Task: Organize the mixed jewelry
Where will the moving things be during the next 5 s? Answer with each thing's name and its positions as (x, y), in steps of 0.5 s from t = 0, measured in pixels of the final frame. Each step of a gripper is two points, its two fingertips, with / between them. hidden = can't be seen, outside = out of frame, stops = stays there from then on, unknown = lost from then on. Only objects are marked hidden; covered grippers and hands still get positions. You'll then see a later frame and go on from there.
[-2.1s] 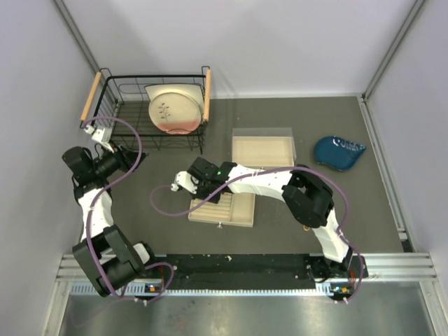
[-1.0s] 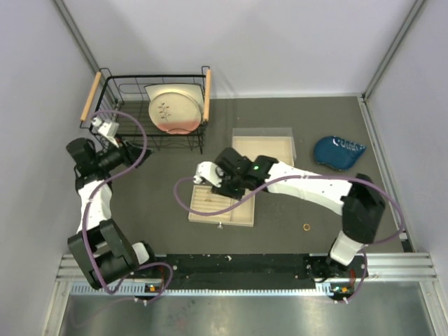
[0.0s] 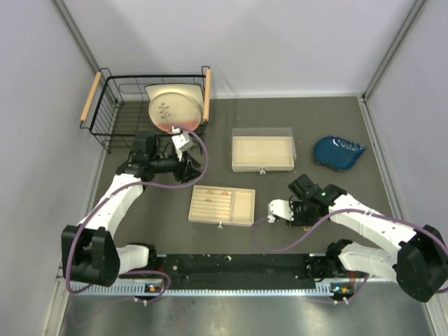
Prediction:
small gold ring: (307, 227) hidden hidden hidden hidden hidden (239, 149) (239, 146) (239, 146) (239, 146) (239, 151)
robot's left gripper: (201, 166)/(204, 173) (201, 167)/(205, 174) (200, 167)/(204, 174) (203, 166)/(206, 173) (223, 161)/(226, 166) (235, 150)/(239, 154) (235, 149)/(238, 151) (236, 148)/(239, 150) (238, 146)/(239, 147) (238, 147)/(238, 147) (237, 151)/(237, 151)
robot's right gripper: (305, 223)/(304, 217) (306, 225)/(305, 220) (304, 223)/(304, 222) (288, 201)/(288, 201) (256, 163)/(256, 163) (241, 149)/(241, 149) (242, 145)/(242, 145) (241, 143)/(241, 143) (240, 144)/(240, 144) (240, 146)/(241, 145) (246, 145)/(251, 139)

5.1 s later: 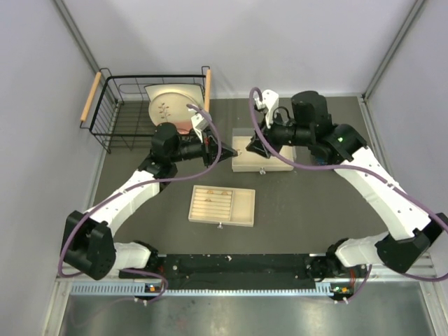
small gold ring: (239, 152) (241, 164) (239, 165) (239, 165) (239, 166) (239, 166) (239, 167) (238, 165) hidden hidden hidden
robot's left gripper: (237, 153)/(237, 153) (238, 163)/(238, 163) (238, 164)/(238, 164) (238, 165)/(238, 165) (238, 166)/(238, 166) (238, 166)/(238, 166) (238, 166)/(238, 166) (222, 148)/(224, 155) (166, 136)/(173, 139) (154, 148)/(161, 149) (155, 150)/(161, 151)
robot's right gripper: (247, 148)/(251, 141) (243, 165)/(245, 158) (242, 164)/(242, 163) (241, 165)/(241, 164) (240, 165)/(240, 165) (240, 166)/(240, 165) (239, 167)/(239, 167) (240, 165)/(240, 165) (225, 186)/(225, 186) (222, 197)/(222, 197) (224, 198)/(224, 198)

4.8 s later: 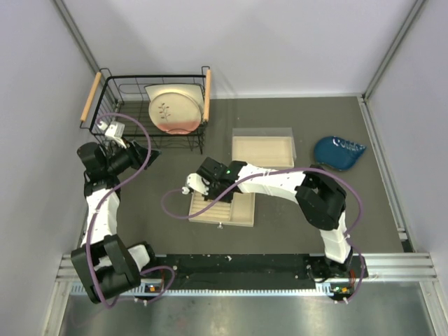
robot's right gripper: (224, 198)/(224, 198) (224, 198)/(224, 198) (224, 198)/(224, 198) (224, 199)/(224, 199) (224, 200)/(224, 200) (225, 201)/(225, 201) (224, 202)/(224, 202) (224, 204)/(225, 197) (233, 208)/(234, 195) (243, 230)/(243, 216) (236, 226)/(237, 217)

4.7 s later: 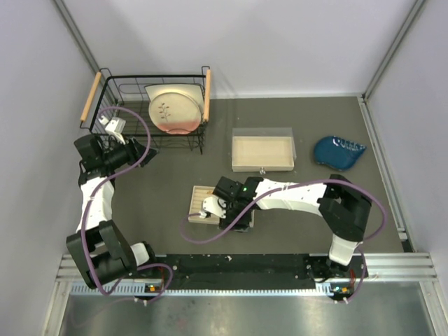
beige ring drawer tray: (222, 206) (223, 206) (236, 206) (252, 198) (262, 190) (264, 185) (264, 179) (263, 178) (263, 178) (263, 176) (264, 174)
robot's left gripper: (151, 148)/(159, 150) (152, 149)/(159, 151) (175, 138)/(182, 142) (213, 112)/(221, 118) (240, 97)/(248, 103) (248, 112)/(257, 116) (255, 114)/(263, 118) (259, 116)/(266, 120) (259, 116)/(267, 120) (260, 116)/(267, 120) (264, 122)/(271, 126)
robot's right gripper: (240, 230)/(240, 217) (235, 222)/(235, 222) (251, 225)/(251, 225) (275, 214)/(275, 214) (281, 206)/(281, 206) (280, 200)/(280, 200) (280, 196)/(280, 196) (279, 194)/(279, 194) (279, 194)/(279, 194) (279, 192)/(279, 192) (279, 190)/(279, 190)

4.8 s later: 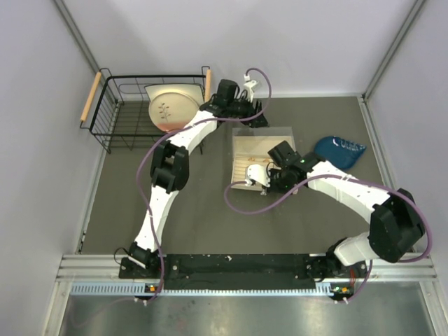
robot's left gripper: (262, 121)/(269, 125) (266, 124)/(273, 128) (266, 126)/(273, 130) (266, 126)/(273, 131) (266, 127)/(272, 132) stops

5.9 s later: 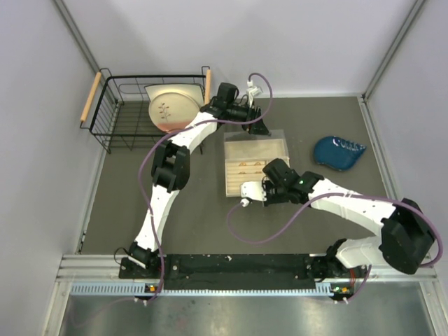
small gold ring: (258, 172) (255, 167) hidden hidden hidden hidden hidden hidden hidden hidden (255, 146)
beige ring drawer tray: (258, 178) (254, 173) (252, 167) (251, 162) (252, 161) (253, 160) (254, 156) (254, 153) stops
robot's left gripper: (265, 129)/(271, 134) (266, 132)/(271, 137) (266, 136)/(271, 141) (266, 136)/(271, 141) (267, 136)/(272, 142) (267, 136)/(272, 142) (267, 136)/(272, 142) (267, 134)/(272, 139) (266, 132)/(272, 137) (231, 91)/(245, 100) (180, 112)/(202, 120)
robot's right gripper: (273, 192)/(273, 192) (271, 186)/(271, 186) (267, 181)/(267, 181) (265, 173)/(265, 168) (265, 175)/(267, 166) (264, 195)/(265, 187) (262, 183)/(264, 177) (263, 179)/(265, 172) (265, 181)/(270, 169) (283, 146)/(301, 132) (297, 122)/(324, 112)

